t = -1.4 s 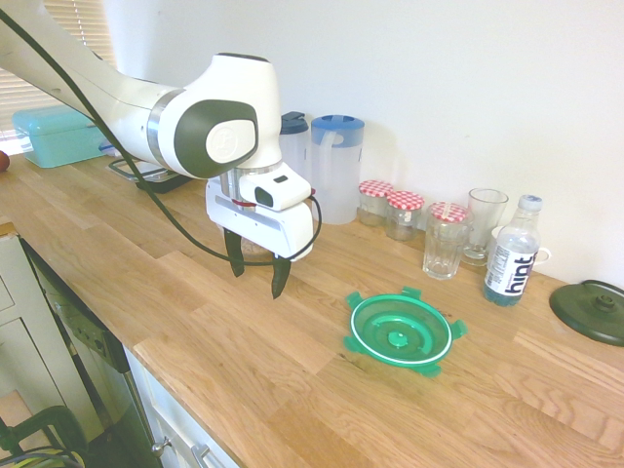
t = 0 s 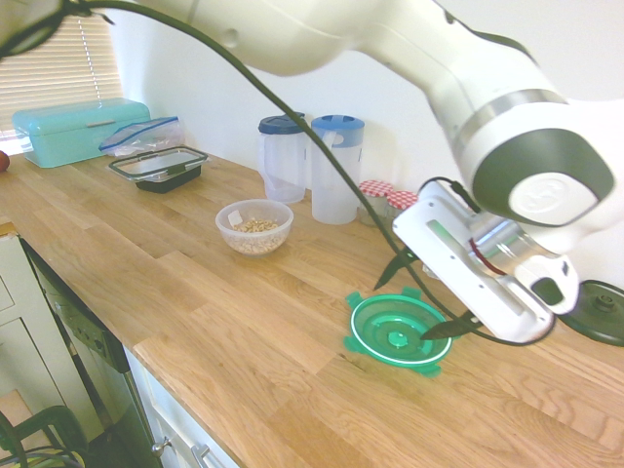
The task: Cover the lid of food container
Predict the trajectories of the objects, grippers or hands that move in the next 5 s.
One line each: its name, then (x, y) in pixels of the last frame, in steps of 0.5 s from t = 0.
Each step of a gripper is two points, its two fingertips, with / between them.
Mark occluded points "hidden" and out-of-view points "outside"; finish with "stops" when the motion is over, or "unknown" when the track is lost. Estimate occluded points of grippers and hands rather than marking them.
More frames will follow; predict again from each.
green lid with white handle: (402, 331) (402, 331) (400, 331) (398, 331) (394, 329) (381, 322) (402, 309) (414, 260) (378, 205) (319, 198) (291, 184)
robot gripper: (374, 289)/(421, 338) (400, 310)/(439, 360) (393, 306)/(437, 361) (392, 312)/(428, 361) (394, 327)/(419, 357) (396, 334)/(405, 347) (422, 321)/(428, 330) (440, 258)/(447, 265) (401, 182)/(412, 186) (327, 166)/(342, 168) (285, 150)/(296, 147)

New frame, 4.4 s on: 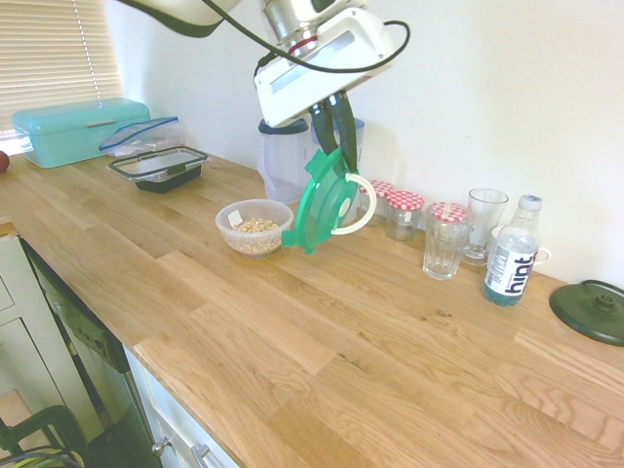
green lid with white handle: (325, 201) (295, 185) (273, 178) (267, 183) (262, 186) (260, 188) (256, 188) (252, 193) (249, 200) (248, 206) (248, 211)
robot gripper: (336, 171)/(352, 174) (291, 151)/(301, 148) (264, 148)/(273, 144) (255, 153)/(264, 149) (249, 157)/(257, 153) (247, 159)/(255, 155) (242, 161)/(250, 156) (238, 166)/(246, 161) (231, 185)/(241, 163) (217, 187)/(233, 161) (201, 181)/(223, 158)

